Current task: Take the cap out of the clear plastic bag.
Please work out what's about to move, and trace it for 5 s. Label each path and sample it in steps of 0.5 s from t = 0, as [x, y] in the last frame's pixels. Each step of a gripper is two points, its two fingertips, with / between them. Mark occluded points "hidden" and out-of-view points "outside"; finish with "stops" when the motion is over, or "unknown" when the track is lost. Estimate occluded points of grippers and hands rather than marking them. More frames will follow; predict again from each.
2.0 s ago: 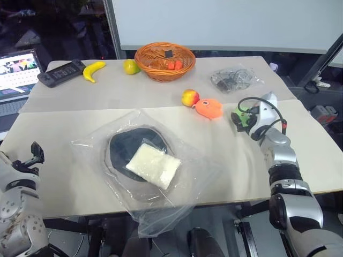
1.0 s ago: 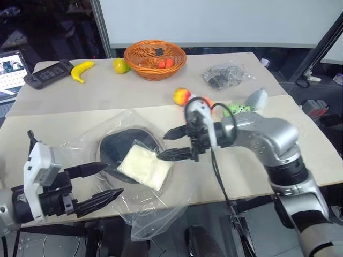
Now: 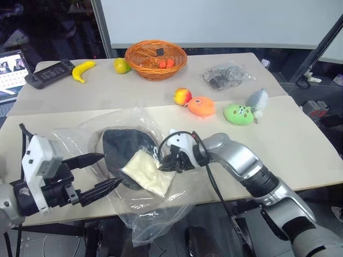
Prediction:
beige cap with dark lining: [133, 165] [134, 166] [135, 166] [132, 168] [131, 168] [133, 167] [135, 167] [140, 165] [145, 164] [142, 158] [134, 139]
large clear plastic bag: [136, 171] [138, 171] [141, 171] [140, 173] [139, 173] [141, 172] [143, 171] [147, 169] [149, 169] [145, 163] [138, 144]
small cream-white packet: [148, 172] [162, 143] [181, 107] [215, 104] [222, 104] [225, 105] [226, 106] [230, 107] stops
red and yellow peach: [183, 96] [185, 97] [187, 97] [193, 81] [181, 82] [180, 83] [183, 84] [190, 83] stops
orange plush fish toy: [202, 107] [203, 107] [206, 107] [202, 106] [200, 105] [203, 105] [204, 106] [208, 107] stops
left gripper: [105, 155]/[124, 178] [106, 154]/[124, 176] [106, 153]/[125, 174] [107, 154]/[125, 175] [106, 154]/[125, 175] [95, 162]/[114, 175] [90, 177]/[108, 179] [114, 164]/[116, 167] [125, 160]/[128, 164] [121, 157]/[123, 161] [113, 136]/[114, 139]
right gripper: [158, 169]/[161, 160] [172, 139]/[174, 135] [190, 104]/[192, 101] [223, 104]/[223, 101] [226, 90]/[241, 83] [216, 111]/[227, 96] [209, 151]/[210, 128] [204, 155]/[205, 130] [201, 160]/[202, 134] [199, 160]/[201, 134] [196, 160]/[199, 135]

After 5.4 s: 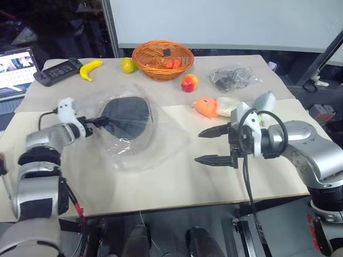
beige cap with dark lining: [127, 124] [122, 124] [121, 124] [122, 123] [123, 120] [125, 113] [126, 107] [127, 106] [126, 107] [125, 107] [124, 108]
large clear plastic bag: [133, 129] [127, 128] [127, 128] [128, 128] [129, 125] [130, 118] [130, 112] stops
left gripper: [106, 118]/[108, 122] [100, 113]/[112, 124] [115, 133]/[133, 149] [123, 139]/[138, 158] [98, 128]/[115, 147] [110, 119]/[118, 127] [109, 98]/[113, 101] [107, 93]/[111, 96] [106, 92]/[109, 95] [107, 95]/[111, 98] [112, 101]/[115, 104]
right gripper: [195, 160]/[198, 135] [191, 160]/[195, 137] [190, 162]/[194, 139] [191, 164]/[196, 141] [191, 163]/[196, 141] [189, 162]/[194, 140] [170, 150]/[178, 128] [144, 128]/[154, 113] [128, 121]/[140, 110] [131, 120]/[142, 111] [137, 121]/[147, 115]

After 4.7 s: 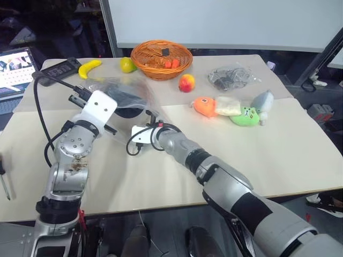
beige cap with dark lining: [124, 108] [123, 109] [122, 107] [119, 103] [126, 109] [146, 109] [161, 118] [167, 125] [172, 141] [176, 148] [174, 153]
large clear plastic bag: [128, 111] [127, 111] [126, 111] [122, 106] [126, 111] [140, 110] [158, 113] [168, 120] [175, 127] [180, 134] [180, 144]
orange plush fish toy: [205, 106] [203, 106] [203, 106] [202, 105] [203, 106] [205, 107] [207, 107] [209, 108] [213, 111] [217, 114] [217, 116]
left gripper: [109, 97]/[113, 101] [114, 103]/[117, 107] [118, 107]/[122, 110] [124, 114]/[128, 117] [133, 112]/[137, 116] [130, 122]/[134, 125] [131, 122]/[135, 126] [134, 123]/[138, 127] [139, 125]/[142, 128] stops
right gripper: [135, 119]/[146, 111] [138, 122]/[147, 117] [129, 120]/[132, 116] [125, 123]/[128, 120] [132, 139]/[135, 135] [156, 125]/[158, 122] [167, 137]/[169, 134] [178, 152]/[179, 147] [185, 173]/[185, 169] [194, 169]/[194, 165] [228, 96]/[231, 94]

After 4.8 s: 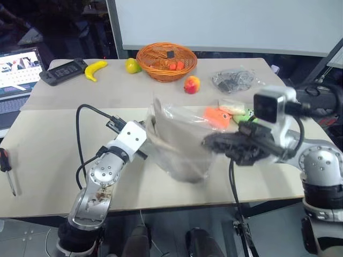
beige cap with dark lining: [180, 143] [165, 166] [161, 169] [154, 143] [182, 124] [192, 116] stops
large clear plastic bag: [181, 139] [178, 151] [174, 150] [166, 128] [186, 111] [193, 104] [193, 105] [193, 105] [193, 106] [191, 106] [186, 110]
small cream-white packet: [232, 107] [232, 106] [233, 106] [236, 105] [238, 104] [240, 104] [240, 104] [238, 103] stops
orange plush fish toy: [217, 116] [217, 116] [217, 114] [217, 114] [223, 112] [226, 111] [226, 111] [224, 111] [225, 111] [223, 111] [222, 111]
left gripper: [141, 123]/[145, 126] [138, 125]/[142, 129] [135, 127]/[138, 130] [129, 110]/[132, 113] [158, 106]/[161, 110] [170, 106]/[173, 109] [171, 107]/[174, 110] [170, 107]/[173, 110] [169, 107]/[172, 110] [167, 111]/[170, 114] [162, 112]/[166, 116]
right gripper: [202, 144]/[203, 140] [266, 24]/[274, 23] [205, 90]/[208, 89] [185, 128]/[189, 123] [183, 138]/[187, 132] [182, 138]/[186, 132] [185, 131]/[190, 125] [188, 136]/[197, 128] [186, 137]/[200, 129] [187, 135]/[198, 128] [187, 132]/[191, 129]

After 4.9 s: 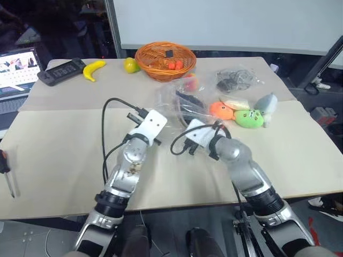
beige cap with dark lining: [192, 113] [185, 123] [188, 128] [183, 132] [180, 136] [191, 136] [198, 125] [194, 91] [206, 32] [198, 67] [189, 103]
large clear plastic bag: [188, 108] [178, 118] [186, 124] [182, 128] [179, 128] [187, 134] [196, 139] [184, 133] [175, 127] [151, 132] [127, 137]
red and yellow peach: [190, 82] [189, 84] [193, 84] [190, 86] [190, 86] [191, 87] [191, 87] hidden [191, 86] [187, 85] [184, 84]
left gripper: [162, 112]/[165, 115] [164, 115]/[167, 118] [163, 119]/[166, 122] [160, 126]/[163, 129] [159, 128]/[162, 131] [166, 125]/[169, 128] [171, 120]/[174, 123] [161, 123]/[165, 126] [153, 125]/[156, 128] [119, 129]/[131, 138] [85, 132]/[105, 147]
right gripper: [188, 130]/[191, 125] [187, 143]/[189, 142] [191, 147]/[193, 144] [188, 152]/[191, 149] [186, 156]/[188, 153] [195, 151]/[196, 149] [205, 132]/[207, 130] [216, 87]/[219, 85] [252, 17]/[257, 14] [237, 59]/[240, 56] [221, 101]/[224, 98]

